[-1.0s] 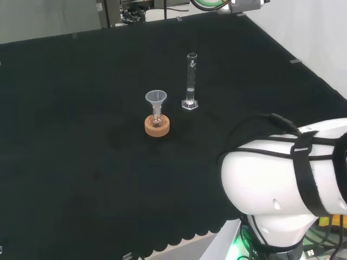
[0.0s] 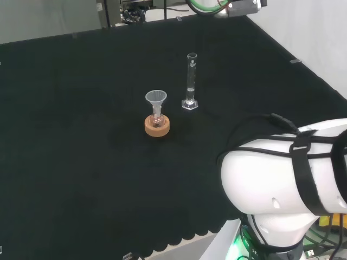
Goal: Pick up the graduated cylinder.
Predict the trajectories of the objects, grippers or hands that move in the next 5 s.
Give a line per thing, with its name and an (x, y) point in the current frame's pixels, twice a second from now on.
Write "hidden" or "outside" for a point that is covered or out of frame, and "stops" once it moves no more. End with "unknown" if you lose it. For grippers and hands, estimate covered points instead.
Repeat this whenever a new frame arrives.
robot's hand: outside outside outside (200, 17) (201, 29) (202, 37) (213, 18) (214, 26) (199, 63) (199, 69) (194, 74)

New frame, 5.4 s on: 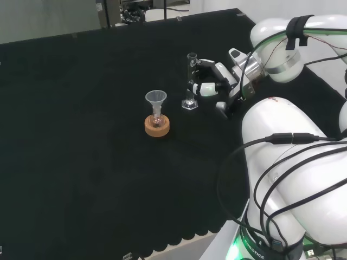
glass graduated cylinder: (191, 82) (191, 82) (191, 82) (191, 82) (191, 82) (191, 82) (191, 81) (191, 79) (190, 76) (194, 73) (198, 70)
robot's hand: (191, 79) (190, 80) (186, 81) (186, 81) (186, 81) (186, 81) (186, 82) (185, 84) (186, 78) (190, 70) (196, 68)

